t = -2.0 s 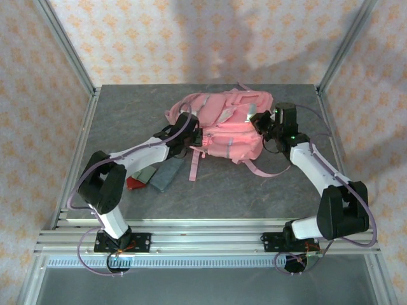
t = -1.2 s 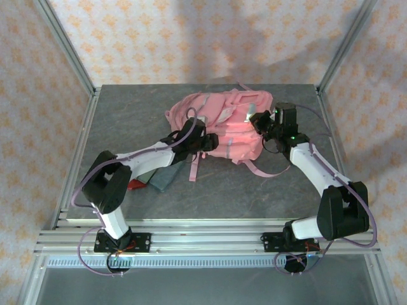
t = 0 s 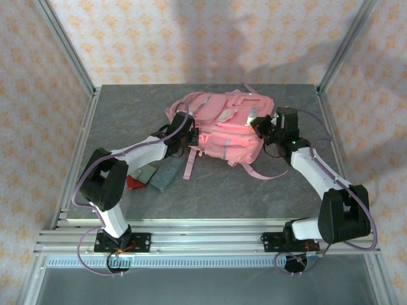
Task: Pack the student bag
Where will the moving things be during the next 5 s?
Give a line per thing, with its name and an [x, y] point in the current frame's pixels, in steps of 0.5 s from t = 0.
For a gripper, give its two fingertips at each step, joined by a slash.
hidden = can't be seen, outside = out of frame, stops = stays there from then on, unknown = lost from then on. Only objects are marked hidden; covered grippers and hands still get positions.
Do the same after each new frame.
pink backpack: [221, 125] [221, 121] [223, 121] [223, 121] [220, 122] [212, 123] [212, 124] [214, 124] [215, 124] [219, 123] [219, 122]
robot's left gripper: [193, 134]/[193, 134] [207, 141]/[207, 141] [216, 142]/[216, 142] [219, 144]/[219, 144] [213, 143]/[213, 143] [180, 137]/[180, 137] [192, 143]/[192, 143] [198, 146]/[198, 146] [190, 144]/[190, 144] [184, 142]/[184, 142] [213, 154]/[213, 154]
robot's right gripper: [253, 122]/[253, 122] [258, 103]/[261, 107] [245, 131]/[250, 139] [223, 136]/[228, 143] [223, 137]/[223, 137] [235, 134]/[235, 134] [216, 138]/[220, 145] [214, 137]/[215, 143] [216, 140]/[216, 140] [221, 140]/[221, 140] [237, 126]/[238, 130]

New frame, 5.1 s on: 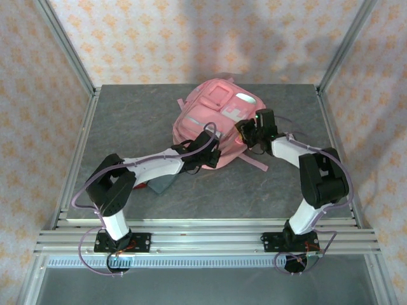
pink backpack: [219, 121] [220, 122] [221, 122] [223, 123] [220, 126] [214, 131] [212, 132] [217, 129] [217, 125] stops
robot's left gripper: [214, 154]/[214, 154] [216, 152]/[216, 152] [210, 152]/[210, 152] [184, 141]/[184, 141] [208, 155]/[208, 155] [216, 163]/[216, 163] [214, 162]/[214, 162] [187, 149]/[187, 149] [213, 159]/[213, 159] [219, 164]/[219, 164] [203, 157]/[203, 157]
robot's right gripper: [236, 127]/[238, 132] [227, 141]/[231, 148] [226, 144]/[226, 144] [234, 141]/[234, 141] [247, 120]/[247, 121] [236, 139]/[239, 146] [236, 145]/[236, 145] [244, 135]/[244, 136] [250, 114]/[251, 119] [230, 146]/[232, 149] [230, 145]/[230, 145]

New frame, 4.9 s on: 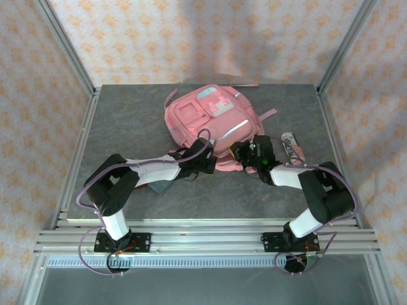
blue-grey long wallet: [166, 175] [166, 175] [166, 175] [166, 175] [168, 177] [177, 182] [179, 185] [181, 188] [184, 188] [193, 189] [209, 175]
robot's left gripper: [212, 161]/[212, 161] [183, 139]/[183, 139] [166, 138]/[176, 137] [157, 150]/[172, 149] [155, 166]/[170, 165] [173, 180]/[184, 179] [169, 178]/[179, 174] [143, 175]/[154, 167] [143, 174]/[153, 166] [147, 176]/[158, 168] [155, 166]/[165, 160]
robot's right gripper: [230, 147]/[230, 147] [230, 144]/[230, 145] [225, 129]/[226, 132] [230, 136]/[240, 146] [231, 155]/[245, 164] [218, 170]/[232, 176] [195, 178]/[212, 179] [172, 187]/[191, 186] [173, 188]/[190, 184] [183, 195]/[201, 189] [196, 193]/[209, 189]

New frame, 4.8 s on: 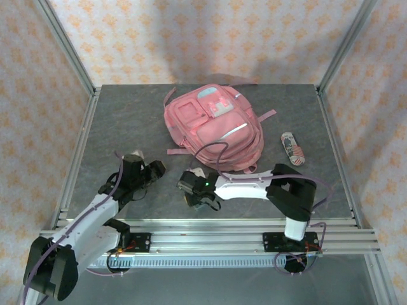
blue-grey long wallet: [197, 191] [226, 150] [254, 141] [271, 141] [266, 145] [250, 148] [233, 140] [220, 134] [220, 135] [219, 133] [213, 128]
robot's left gripper: [152, 173]/[162, 166] [174, 152]/[186, 150] [216, 137]/[230, 143] [224, 140]/[229, 144] [225, 128]/[225, 128] [215, 103]/[215, 103] [212, 98]/[212, 98] [212, 97]/[212, 97] [212, 100]/[212, 100] [213, 100]/[213, 100] [215, 101]/[215, 101]
robot's right gripper: [193, 197]/[204, 193] [214, 157]/[228, 158] [257, 143]/[270, 149] [263, 146]/[276, 153] [260, 151]/[272, 157] [239, 157]/[251, 160] [219, 139]/[232, 139] [215, 139]/[231, 137] [223, 141]/[237, 145] [222, 145]/[232, 152] [219, 132]/[225, 135]

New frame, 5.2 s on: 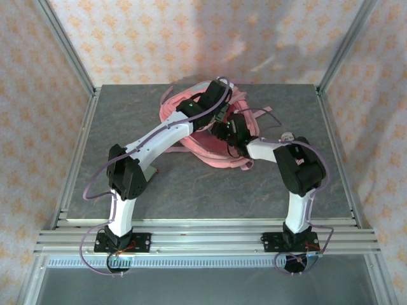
flag-print glasses case: [293, 149] [293, 149] [293, 149] hidden [292, 149] [286, 144] [285, 142] [287, 144] [285, 143] [285, 140] [283, 136]
robot's left gripper: [216, 102]/[216, 102] [216, 102]/[216, 102] [216, 106]/[216, 106] [217, 119]/[217, 119] [220, 136]/[220, 136] [220, 136]/[220, 136] [220, 136]/[220, 136] [220, 129]/[220, 129] [218, 123]/[218, 123] stops
robot's right gripper: [214, 128]/[220, 131] [200, 121]/[205, 124] [220, 133]/[231, 137] [276, 138]/[294, 151] [297, 143]/[311, 159] [282, 137]/[295, 151] [279, 145]/[291, 155] [284, 149]/[290, 154] [282, 144]/[292, 152] [279, 143]/[290, 153] [277, 143]/[288, 153]

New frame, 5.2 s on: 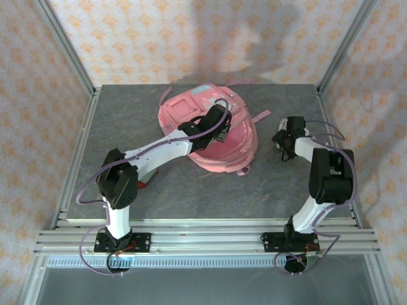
flag-print glasses case: [282, 134] [284, 132] [285, 133] [282, 131] [275, 128] [266, 125] [246, 127] [226, 128] [218, 128] [218, 127] hidden
robot's left gripper: [218, 123]/[218, 123] [218, 123]/[218, 123] [218, 123]/[218, 123] [218, 123]/[218, 123] [218, 123]/[218, 123] [210, 109]/[210, 109] [204, 100]/[204, 100] [203, 102]/[203, 102] [204, 104]/[204, 104] [207, 107]/[207, 107] [209, 111]/[209, 111]
robot's right gripper: [278, 140]/[289, 150] [278, 136]/[291, 145] [278, 134]/[293, 145] [276, 130]/[292, 141] [279, 139]/[288, 144] [251, 134]/[261, 137] [220, 144]/[231, 143] [212, 129]/[229, 127] [223, 144]/[234, 146] [218, 142]/[223, 144] [213, 118]/[216, 120]

